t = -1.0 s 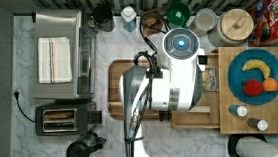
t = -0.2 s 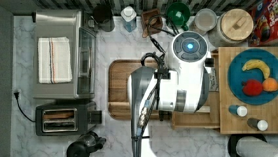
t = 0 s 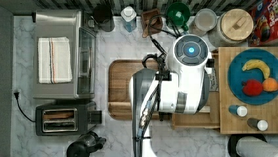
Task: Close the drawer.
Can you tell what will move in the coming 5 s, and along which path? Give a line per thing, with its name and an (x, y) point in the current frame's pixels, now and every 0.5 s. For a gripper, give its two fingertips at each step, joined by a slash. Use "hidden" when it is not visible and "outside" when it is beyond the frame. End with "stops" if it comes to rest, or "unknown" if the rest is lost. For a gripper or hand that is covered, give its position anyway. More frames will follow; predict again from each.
wooden drawer with black handle: (194, 90) (194, 90) (194, 90) (194, 90) (194, 90) (194, 90) (194, 90) (197, 90) (202, 90) (210, 90) (228, 90)
bag of potato chips: (199, 81) (199, 81) (199, 81) (199, 81) (199, 81) (199, 81) (199, 81) (201, 81) (206, 81) (211, 81) hidden
pale wooden block: (198, 109) (198, 109) (198, 109) (198, 109) (198, 109) (198, 109) (198, 109) (200, 109) (205, 109) (210, 109) hidden
gripper: (178, 76)/(169, 67) (174, 84)/(155, 73) (158, 86)/(140, 81) (147, 84)/(142, 84) (141, 79)/(138, 79) (144, 86)/(140, 86) (151, 90)/(148, 90) (161, 90)/(158, 90) (165, 88)/(162, 89) (175, 87)/(171, 88) (194, 85)/(190, 85)

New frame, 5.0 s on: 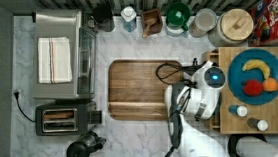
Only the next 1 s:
wooden drawer with black handle: (228, 90) (240, 90) (240, 90)
gripper: (194, 85)/(190, 85) (205, 85)/(201, 86) (205, 86)/(202, 86)

